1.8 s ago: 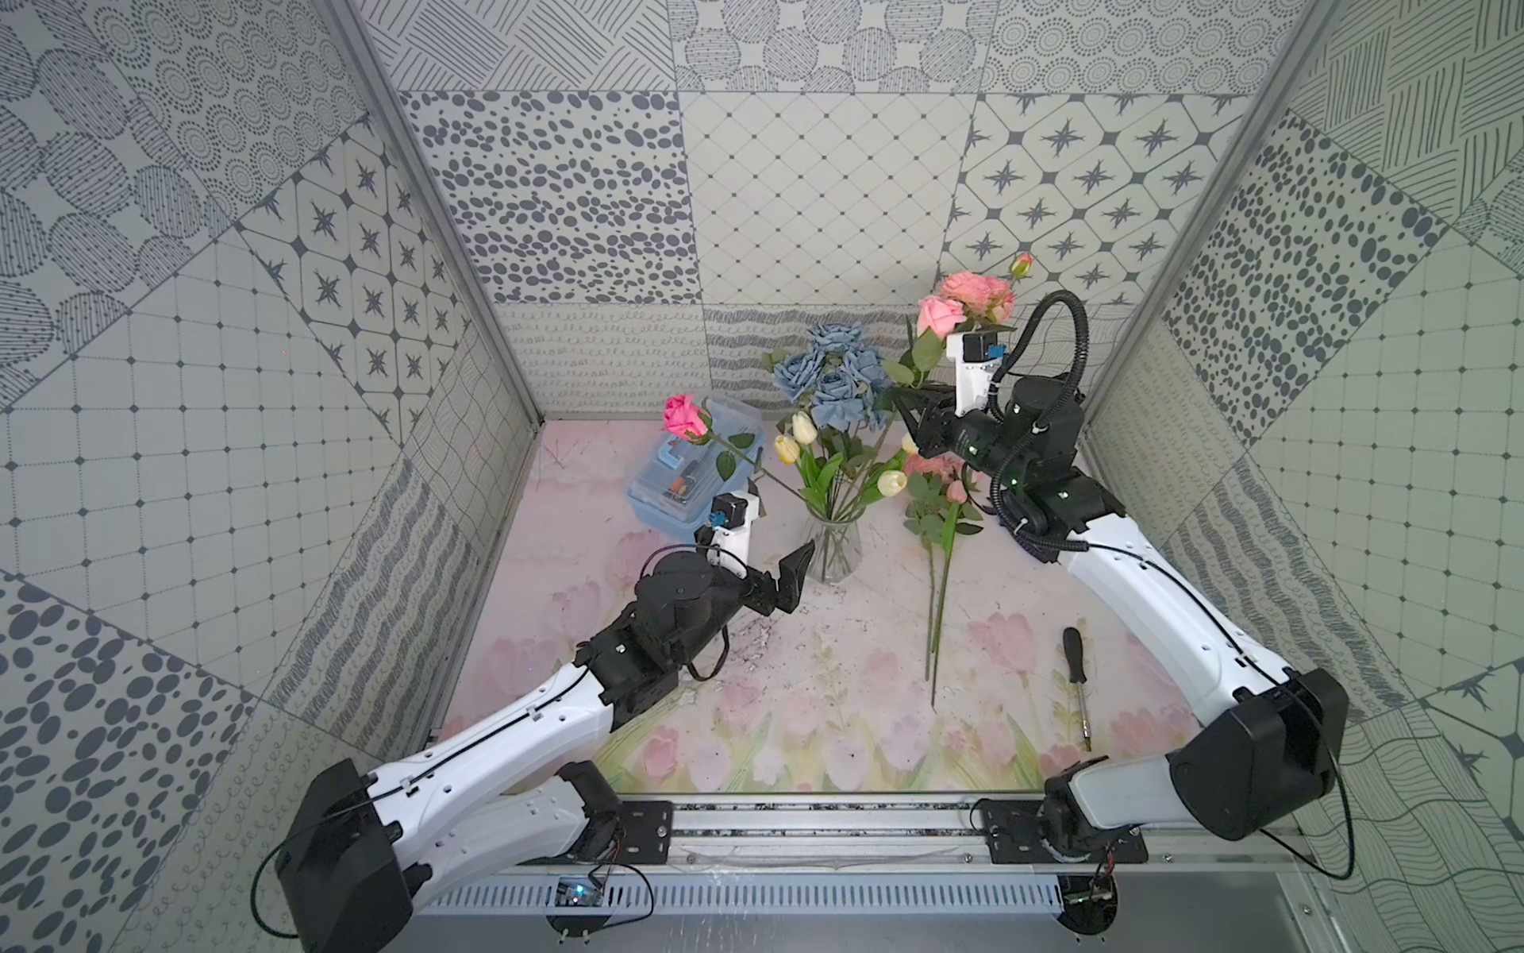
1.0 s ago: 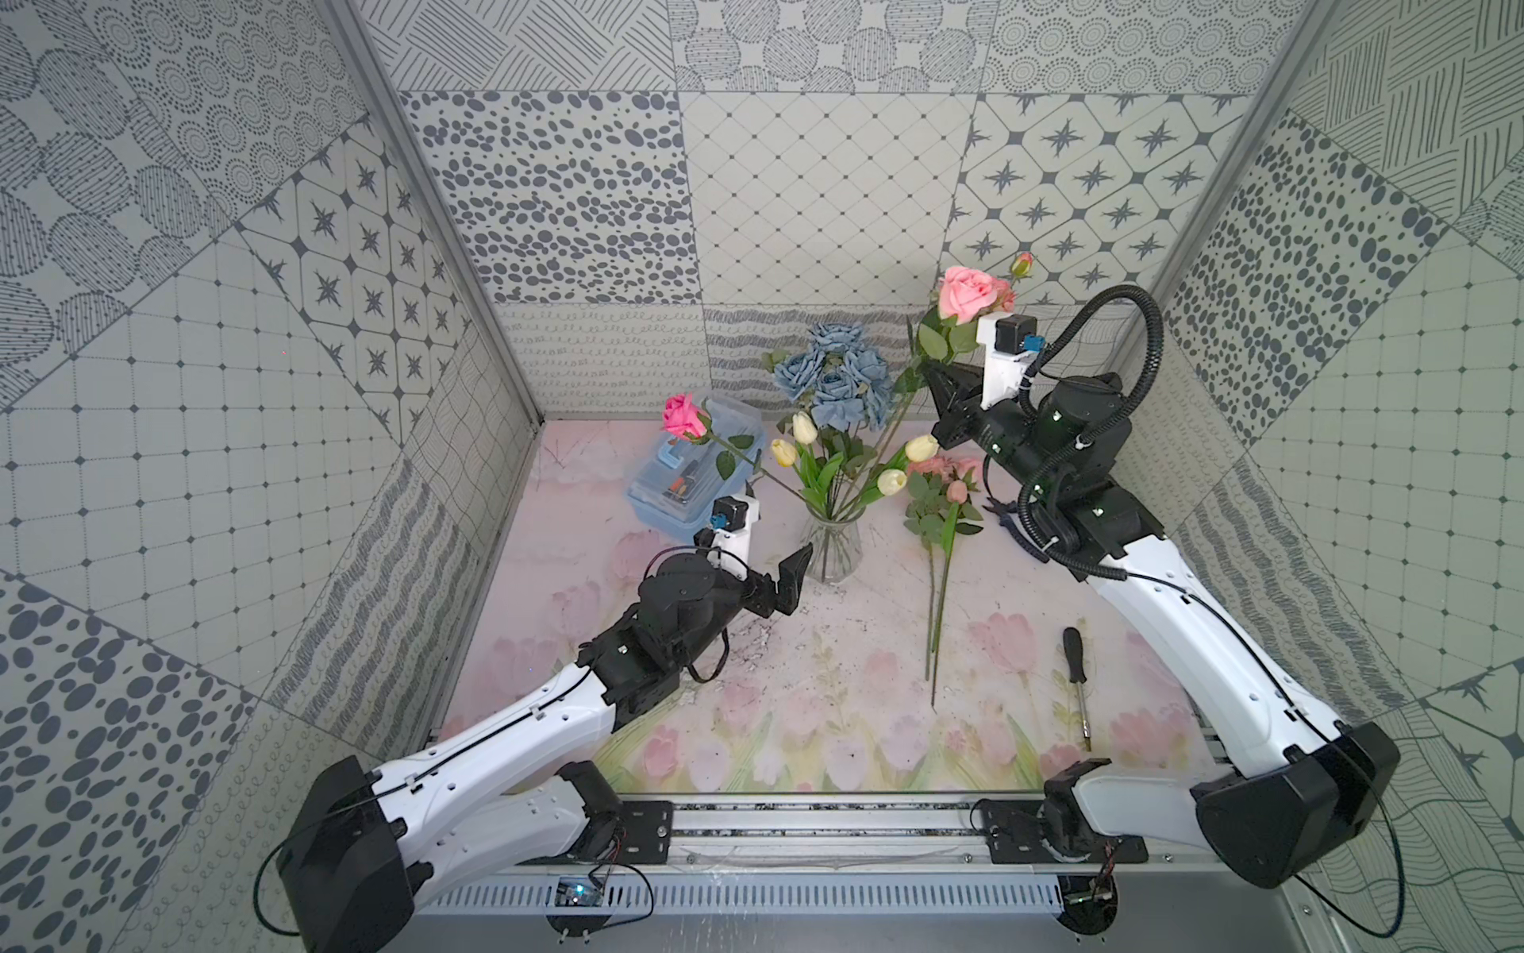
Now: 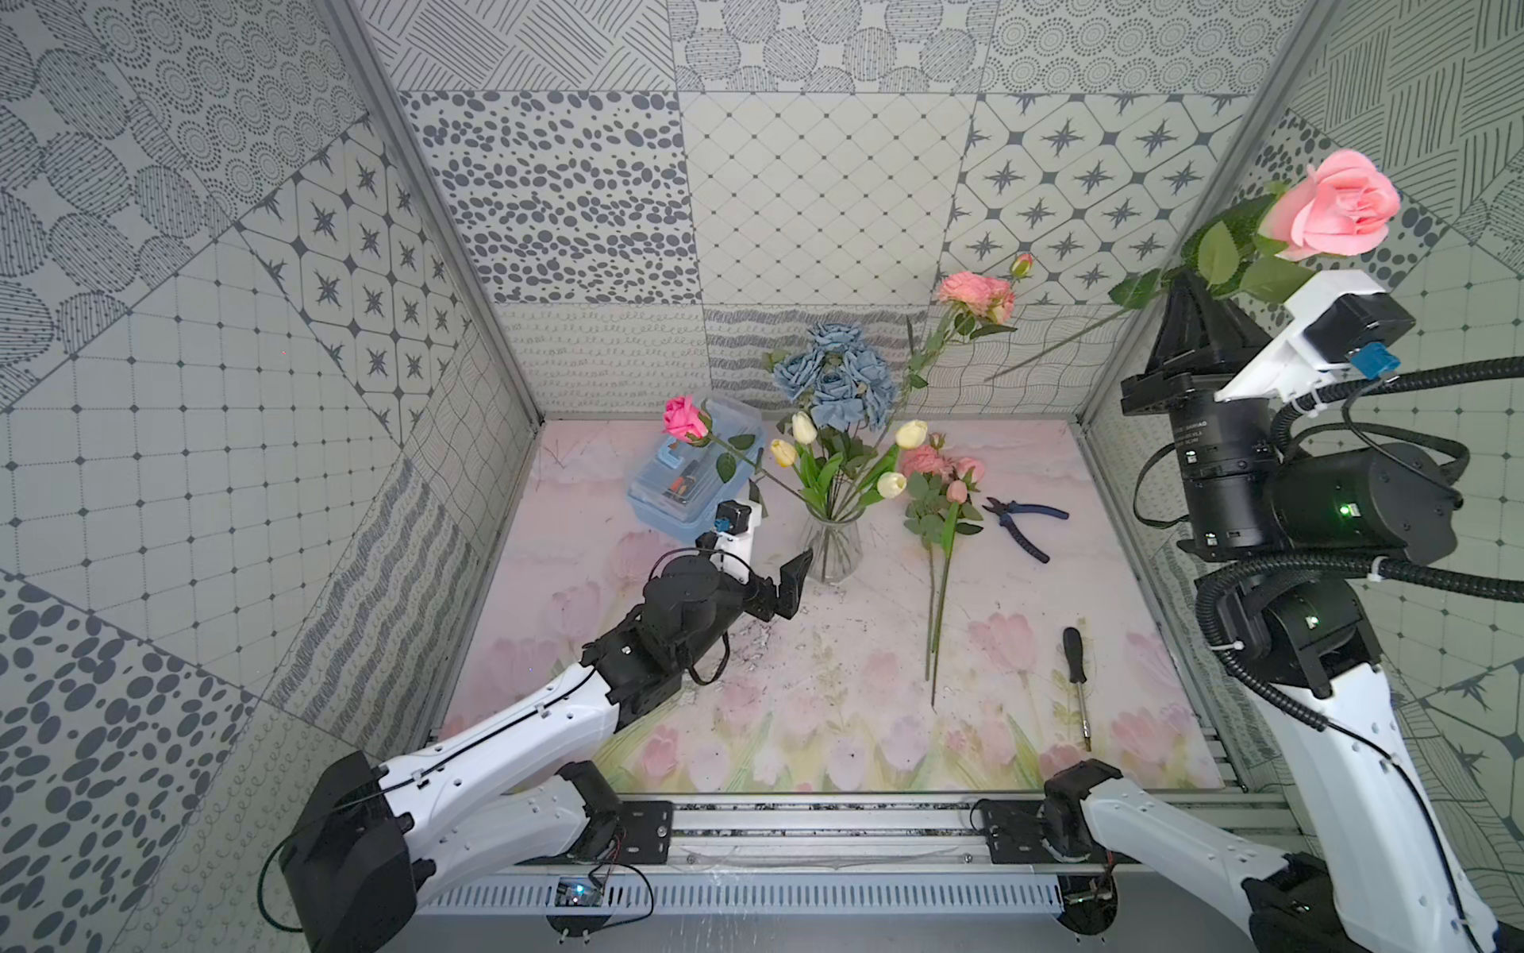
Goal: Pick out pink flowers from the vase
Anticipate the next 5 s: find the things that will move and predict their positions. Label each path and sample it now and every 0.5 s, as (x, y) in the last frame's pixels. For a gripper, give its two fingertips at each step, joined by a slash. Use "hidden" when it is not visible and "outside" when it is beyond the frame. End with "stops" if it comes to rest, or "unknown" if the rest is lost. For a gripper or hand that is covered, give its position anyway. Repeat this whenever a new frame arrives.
light pink rose: (1243, 257) (1088, 394) (1015, 477) (976, 521) (955, 538) stops
pink peony stem with bud: (945, 353) (945, 353) (945, 353) (945, 353) (945, 353) (945, 353) (945, 353) (945, 353) (942, 351) (943, 355) (957, 319)
right gripper: (1176, 274)/(1188, 272) (1069, 391)/(1077, 389) (1007, 455)/(1014, 452) (972, 467)/(979, 463) (956, 468)/(967, 460) (955, 461)/(971, 448) (924, 429)/(939, 421) (911, 393)/(923, 386) (903, 378)/(917, 372) (903, 376)/(910, 372) (914, 357)/(922, 353)

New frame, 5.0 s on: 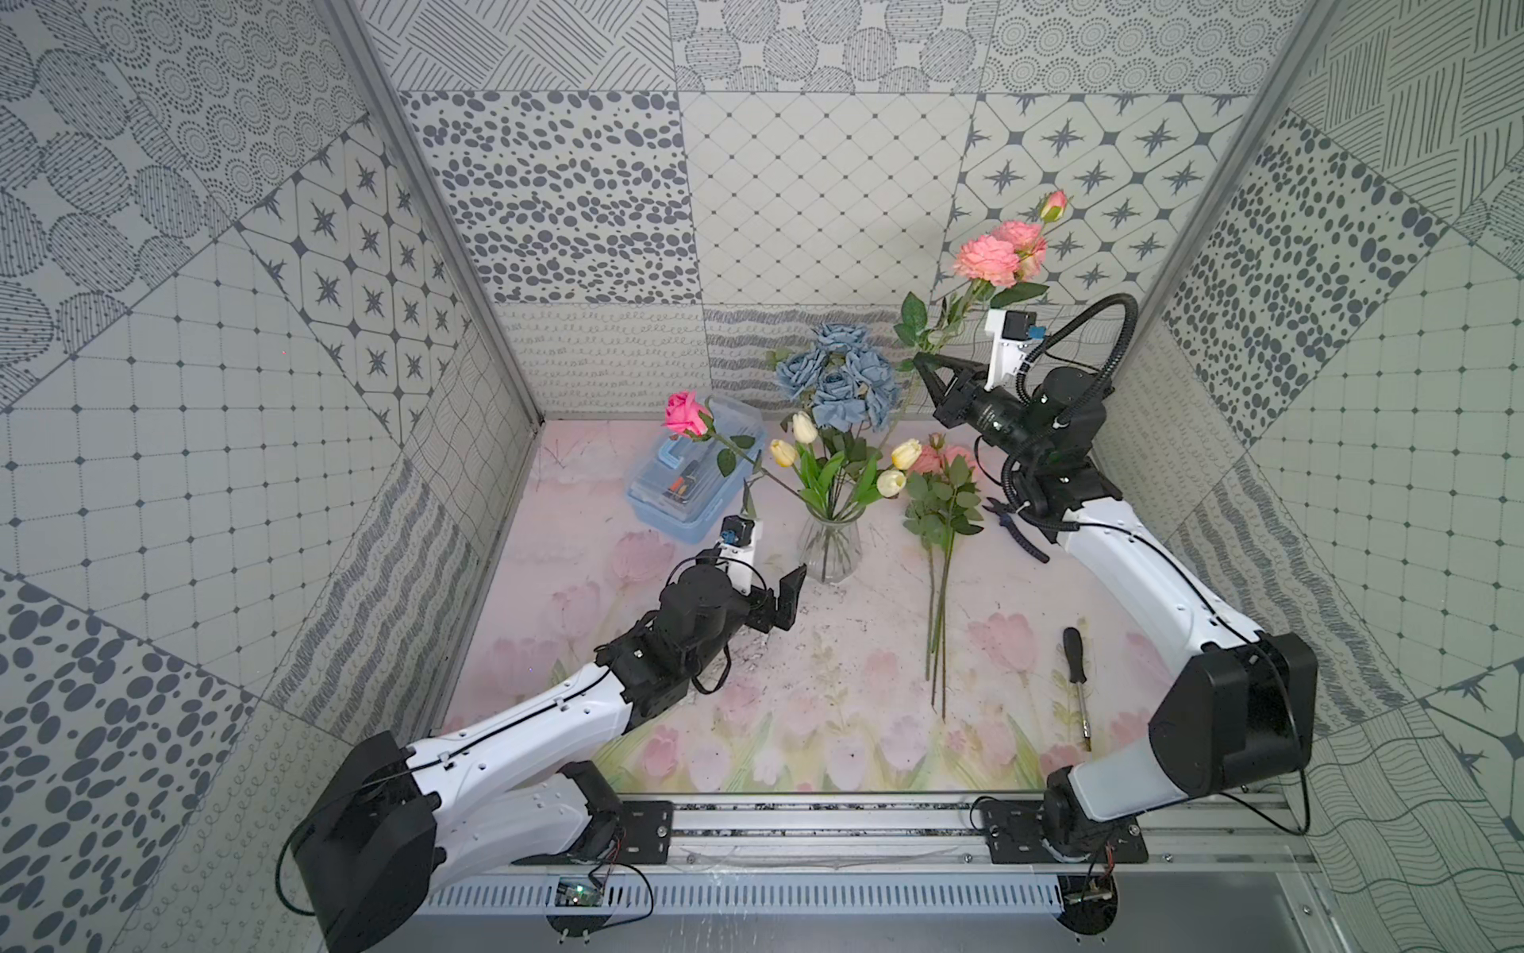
pink peony stem with bud: (957, 319) (1095, 267) (1209, 282) (1323, 297) (1322, 248) (1065, 373) (988, 479) (952, 515) stops
right gripper: (914, 357)/(922, 353) (998, 312)/(1007, 307) (1084, 320)/(1095, 316) (1171, 327)/(1183, 325) (1184, 303)/(1195, 300) (1029, 417)/(1037, 414) (970, 475)/(977, 473) (938, 477)/(945, 472) (929, 476)/(936, 472) (931, 474)/(945, 467) (944, 472)/(961, 460)

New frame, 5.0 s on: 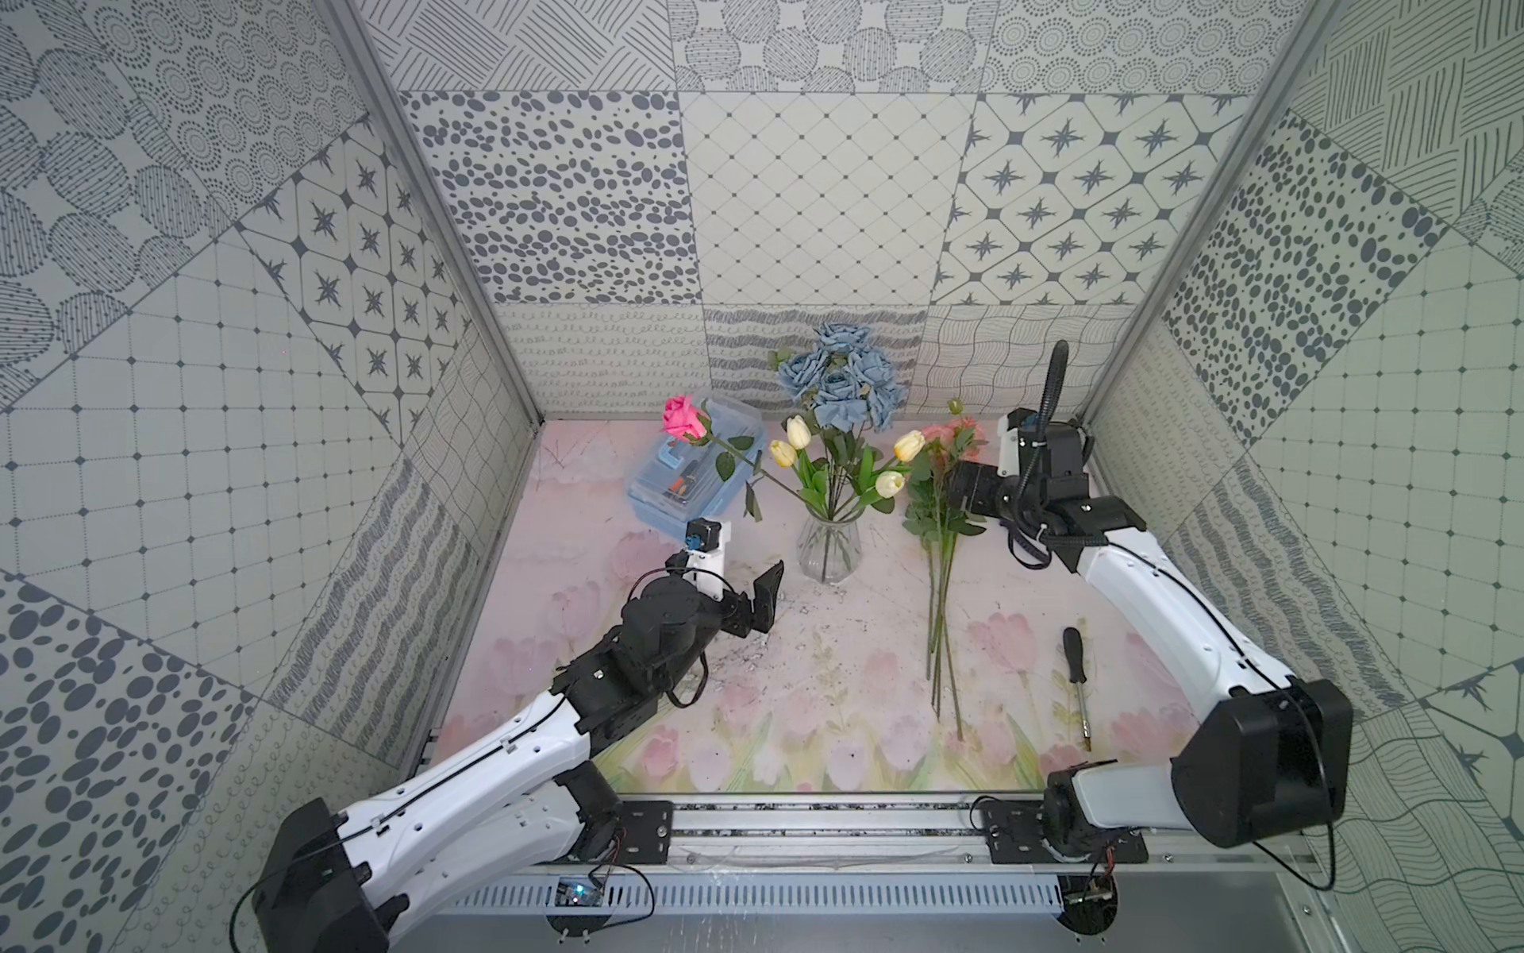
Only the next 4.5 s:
left gripper: (776, 562)/(783, 560) (700, 562)/(707, 560) (633, 534)/(640, 532) (628, 545)/(635, 542) (631, 545)/(638, 542) (641, 554)/(648, 552) (656, 556)/(663, 554) stops
right gripper: (945, 472)/(962, 460) (933, 538)/(945, 529) (946, 546)/(958, 539) (954, 549)/(966, 542) stops

